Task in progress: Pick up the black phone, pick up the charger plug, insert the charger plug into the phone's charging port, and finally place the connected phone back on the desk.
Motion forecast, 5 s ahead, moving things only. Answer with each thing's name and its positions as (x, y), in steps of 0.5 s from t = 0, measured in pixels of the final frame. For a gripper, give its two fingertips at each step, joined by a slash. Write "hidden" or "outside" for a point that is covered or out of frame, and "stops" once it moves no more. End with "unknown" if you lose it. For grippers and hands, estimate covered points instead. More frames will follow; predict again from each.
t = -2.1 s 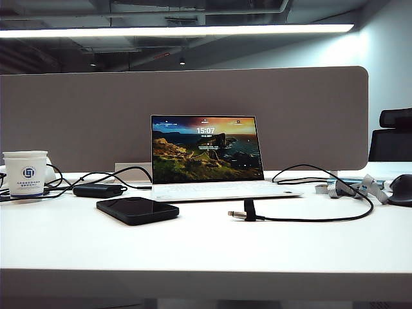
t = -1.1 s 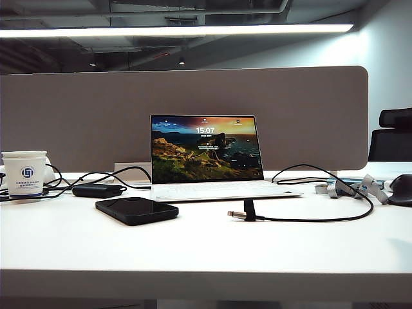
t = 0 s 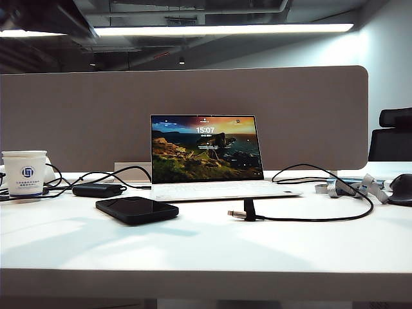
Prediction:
black phone: (137, 210) (137, 210) (137, 210) (137, 210) (137, 210) (133, 209) (141, 211) (154, 215) (159, 216) stops
robot's left gripper: (95, 37)/(97, 35) (91, 131)/(124, 110) (107, 158)/(141, 144) (110, 198)/(145, 187) (108, 197)/(143, 189) (98, 192)/(135, 185) (112, 204)/(146, 187) (134, 203)/(160, 179) (136, 204)/(162, 177) (131, 198)/(160, 177) (119, 203)/(152, 186)
robot's right gripper: outside (222, 34)/(224, 36) (207, 98)/(209, 100) (205, 119)/(207, 120) (202, 154)/(204, 155) (201, 155)/(203, 156) (200, 155)/(202, 156) (194, 158)/(196, 159) (210, 197)/(212, 198) (205, 206)/(207, 207) (205, 221)/(207, 222)

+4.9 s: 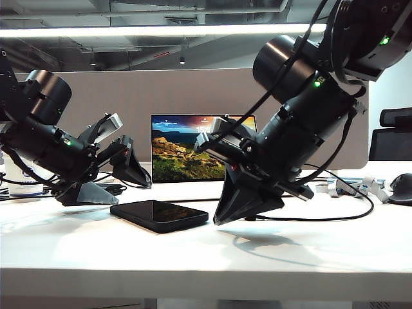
black phone: (159, 216) (159, 216) (170, 218) (177, 208) (179, 204) (181, 201) (182, 196) (183, 191) (184, 190) (182, 195) (180, 206)
robot's left gripper: (119, 202)/(152, 185) (132, 208)/(163, 188) (146, 208)/(170, 178) (157, 185)/(175, 148) (163, 178)/(176, 138) (168, 173)/(181, 134) (173, 162)/(180, 122) (174, 157)/(179, 116) (175, 152)/(179, 116) (172, 161)/(181, 122) (163, 180)/(181, 146)

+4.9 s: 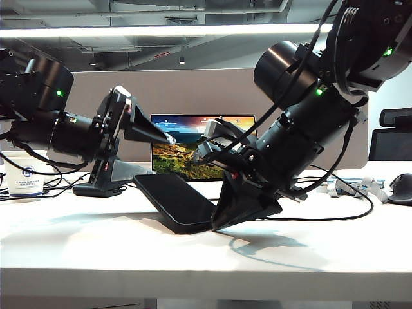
black phone: (178, 203) (186, 216) (188, 218) (188, 218) (188, 218) (188, 218) (188, 218) (189, 218) (191, 218) (185, 218) (183, 218)
robot's left gripper: (164, 178)/(182, 143) (154, 193)/(179, 162) (156, 184)/(181, 153) (138, 159)/(168, 116) (130, 181)/(165, 131) (128, 211)/(168, 158) (139, 225)/(177, 170) (157, 227)/(195, 174) (159, 219)/(194, 168) (167, 201)/(198, 151) (157, 182)/(185, 133)
robot's right gripper: (199, 221)/(201, 222) (193, 206)/(195, 207) (200, 171)/(202, 172) (222, 147)/(223, 148) (219, 172)/(221, 173) (215, 172)/(217, 173) (206, 186)/(208, 187) (204, 187)/(205, 187) (209, 195)/(211, 196) (207, 211)/(209, 212) (207, 212)/(209, 213)

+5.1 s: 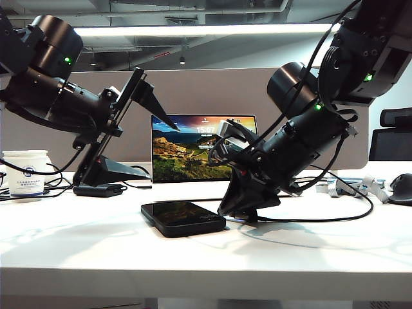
black phone: (183, 218) (174, 219) (169, 202) (169, 191) (177, 182) (190, 96) (201, 36) (220, 8) (222, 8) (227, 14) (228, 20)
charger plug with black cable: (247, 217) (239, 221) stops
robot's left gripper: (154, 179)/(182, 130) (139, 222)/(178, 175) (178, 207)/(203, 150) (182, 201)/(200, 159) (188, 185)/(191, 179) (202, 101)/(203, 96) (195, 14)/(195, 9) outside outside (221, 13)/outside (238, 23)/outside
robot's right gripper: (209, 212)/(211, 213) (197, 218)/(199, 219) (188, 215)/(189, 215) (187, 214)/(189, 215) (190, 213)/(192, 214) (240, 108)/(241, 109) outside outside outside outside outside

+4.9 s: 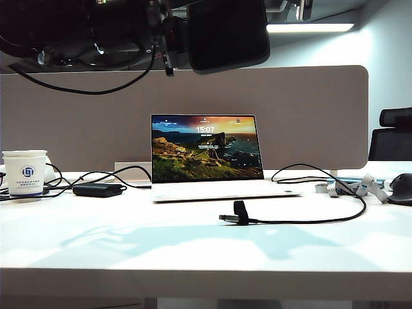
black phone: (227, 21) (228, 21) (212, 30) (184, 37) (167, 42) stops
charger plug with black cable: (238, 220) (238, 220) (238, 220) (238, 220) (238, 220) (238, 220) (238, 220) (238, 220) (239, 219) (256, 215) (288, 213)
robot's left gripper: (235, 18)/outside (241, 7)/(241, 0) (229, 26)/(230, 21) (182, 51)/(185, 48) (178, 45)/(181, 42) (180, 43)/(182, 41) (181, 42)/(183, 39) stops
robot's right gripper: outside outside outside (271, 10)/(283, 33) (239, 138)/(263, 164) (240, 172)/(259, 194) (324, 174)/(349, 191) (343, 174)/(368, 182) (355, 202)/(358, 203) (342, 158)/(344, 157) (323, 137)/(324, 136)

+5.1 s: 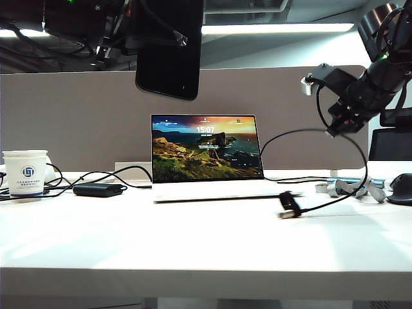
black phone: (169, 39) (169, 39) (169, 39) (169, 39) (169, 37) (170, 32) (171, 28) stops
charger plug with black cable: (292, 213) (280, 211) (273, 210) (268, 208) (267, 208) (267, 208) (267, 208) (266, 208) (254, 201) stops
robot's left gripper: (182, 41)/(185, 38) (182, 41)/(185, 38) (182, 41)/(185, 38) (182, 41)/(185, 38) (182, 37)/(185, 34) (183, 31)/(185, 28) (183, 26)/(185, 23) (184, 24)/(186, 21) stops
robot's right gripper: (325, 133)/(327, 131) (308, 130)/(309, 128) (301, 142)/(310, 135) (294, 109)/(316, 100) (283, 78)/(295, 98) (264, 120)/(279, 141) (257, 163)/(274, 184) (245, 189)/(260, 210) (253, 208)/(254, 210) (246, 169)/(258, 192) (251, 167)/(273, 181)

